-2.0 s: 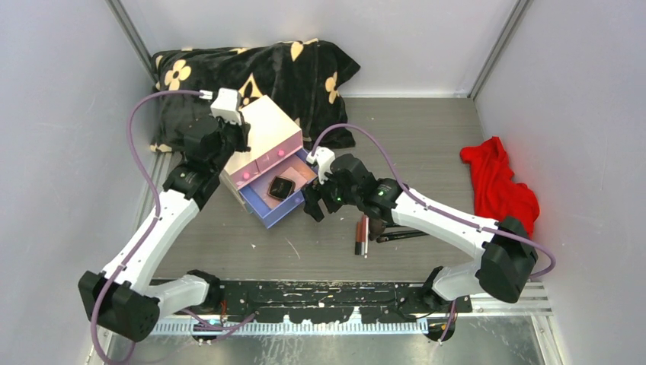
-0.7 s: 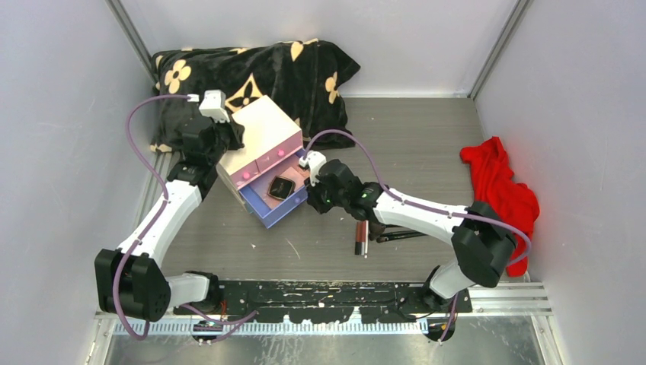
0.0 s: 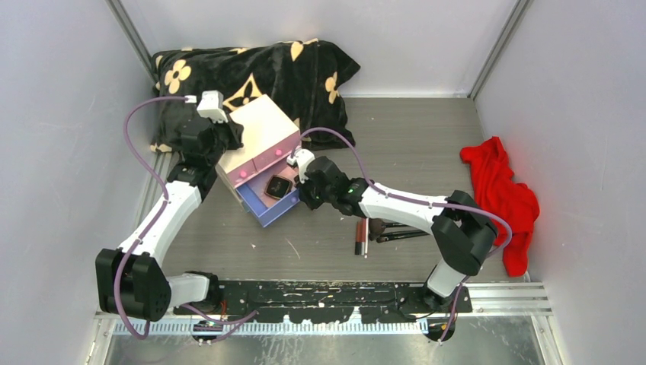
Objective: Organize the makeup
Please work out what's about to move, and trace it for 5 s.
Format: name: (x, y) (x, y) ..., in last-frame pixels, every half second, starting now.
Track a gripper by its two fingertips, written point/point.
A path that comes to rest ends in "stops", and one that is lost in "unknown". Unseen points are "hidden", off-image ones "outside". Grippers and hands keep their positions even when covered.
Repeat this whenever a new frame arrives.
wide purple-blue drawer: (276, 188) (273, 186) (273, 186) (272, 186) (269, 184) (264, 179) (262, 176) (262, 174) stops
black square compact: (278, 187) (275, 185) (274, 185) (272, 185) (268, 184) (262, 178) (259, 174) hidden hidden hidden hidden
flat pink palette: (285, 180) (282, 179) (281, 178) (280, 178) (276, 177) (272, 175) hidden hidden hidden hidden hidden
robot's left gripper: (240, 126)/(241, 126) (241, 125)/(241, 125) (241, 124)/(242, 124) (241, 123)/(241, 123) (238, 125)/(239, 125) (237, 126)/(237, 125) (236, 126)/(237, 126) (236, 126)/(236, 126) (235, 126)/(236, 126) (228, 130)/(234, 129) (217, 142)/(230, 141)
robot's right gripper: (301, 195)/(301, 195) (297, 192)/(298, 192) (291, 191)/(291, 191) (279, 204)/(279, 204) (267, 198)/(267, 198) (263, 204)/(264, 204) (270, 192)/(271, 191) (260, 173)/(261, 172) (266, 173)/(269, 171) (288, 186)/(302, 175) (292, 187)/(305, 178)

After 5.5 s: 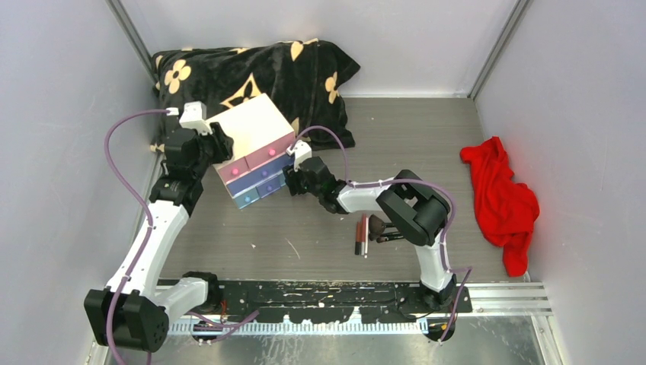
robot's right gripper: (287, 180)/(299, 173) (288, 178)/(292, 176) (297, 186)/(300, 185) (302, 195)/(311, 190) (286, 178)/(298, 172) (287, 182)/(298, 175) (291, 183)/(296, 180) (290, 183)/(298, 179) (288, 178)/(294, 174) (289, 177)/(293, 175) (298, 187)/(302, 184)

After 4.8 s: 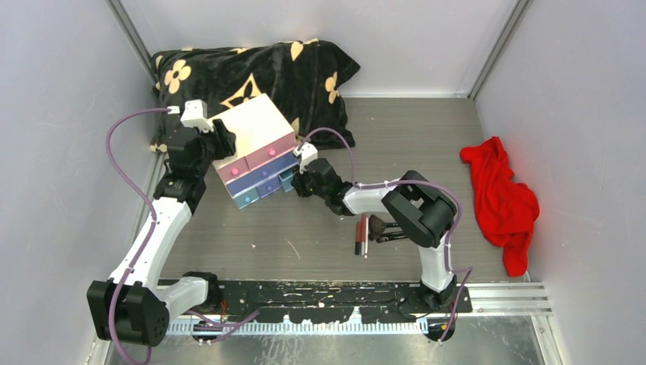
small light blue drawer: (290, 177) (295, 183) (299, 187) stops
thin reddish lip pencil: (362, 235) (362, 235) (362, 235) (362, 235) (362, 235) (362, 235) (360, 235) (360, 235) (361, 236) (327, 196) (313, 189)
red lip gloss with black cap: (358, 238) (358, 238) (358, 238) (358, 238) (358, 238) (358, 238) (355, 238) (346, 236) (337, 235) (333, 235) (331, 235)
robot's right gripper: (293, 182)/(297, 180) (305, 195)/(310, 192) (318, 205)/(319, 205) (324, 202)/(342, 193) (355, 221)/(370, 217) (360, 236)/(371, 235) (358, 234)/(365, 233) (358, 234)/(362, 234) (360, 234)/(361, 234) (326, 190)/(328, 189) (314, 193)/(316, 191)

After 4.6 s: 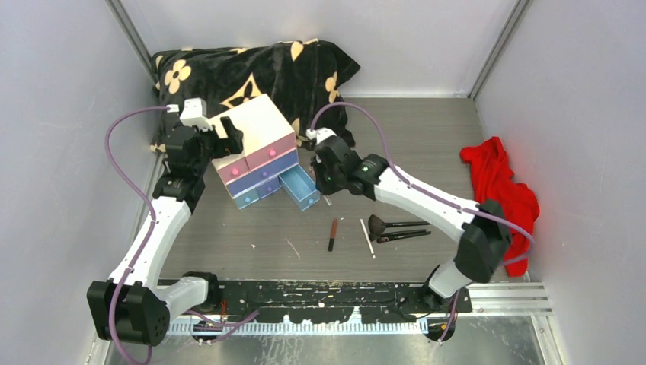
thin reddish lip pencil: (321, 189) (312, 189) (307, 185) (307, 185) (305, 185) (299, 185) stops
red lip gloss with black cap: (332, 235) (331, 235) (332, 235) (333, 235) (334, 235) (334, 235) (334, 235) (335, 235) (336, 235) (332, 224) (313, 190)
robot's right gripper: (320, 186)/(322, 185) (311, 191)/(314, 190) (304, 186)/(308, 184) (303, 184)/(306, 182) (304, 189)/(309, 187) (306, 183)/(315, 180) (336, 212)/(346, 208) (335, 229)/(346, 227) (331, 227)/(334, 227) (334, 217)/(336, 216) (308, 178)/(310, 177)

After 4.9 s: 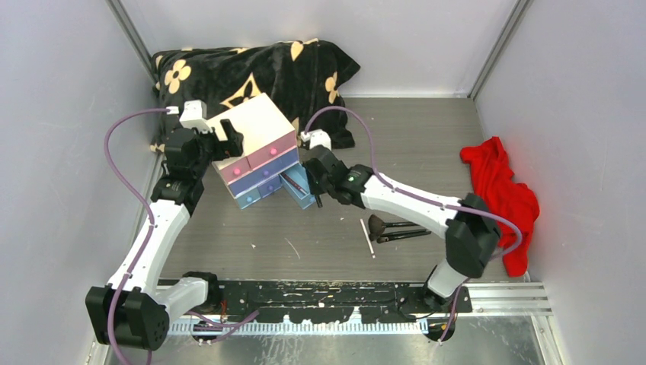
red lip gloss with black cap: (315, 193) (307, 183) (301, 179) stops
white makeup pencil: (367, 238) (367, 238) (367, 238) (367, 238) (367, 238) (367, 238) (365, 238) (364, 239) (353, 230) (328, 208) (302, 186)
robot's right gripper: (312, 181)/(314, 180) (303, 176)/(306, 175) (297, 172)/(299, 172) (296, 176)/(305, 173) (335, 185)/(345, 182) (361, 221)/(371, 218) (361, 229)/(370, 226) (359, 230)/(363, 229) (352, 214)/(352, 214) (316, 177)/(316, 177) (296, 177)/(297, 177)

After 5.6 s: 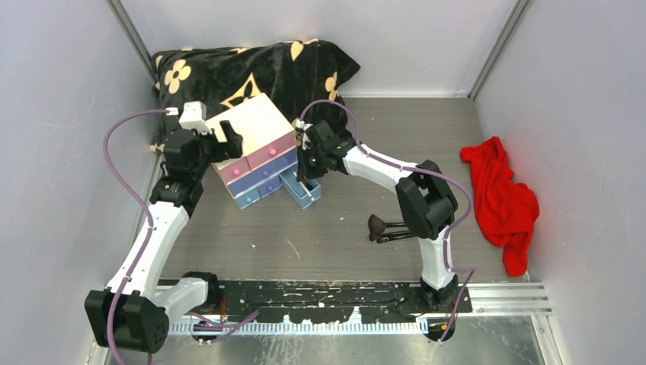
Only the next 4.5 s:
small light blue drawer: (301, 186) (301, 186) (301, 186) (298, 184) (295, 182) (292, 180) (289, 177) stops
white makeup pencil: (301, 182) (300, 181) (298, 181) (295, 179) (293, 177) (290, 174) hidden hidden hidden hidden
robot's right gripper: (298, 180)/(300, 179) (295, 179)/(308, 176) (317, 170)/(319, 169) (325, 193)/(326, 193) (315, 198)/(316, 198) (301, 186)/(302, 185) (292, 177)/(294, 176) (287, 172)/(293, 170) (288, 179)/(297, 175) (276, 191)/(285, 185)

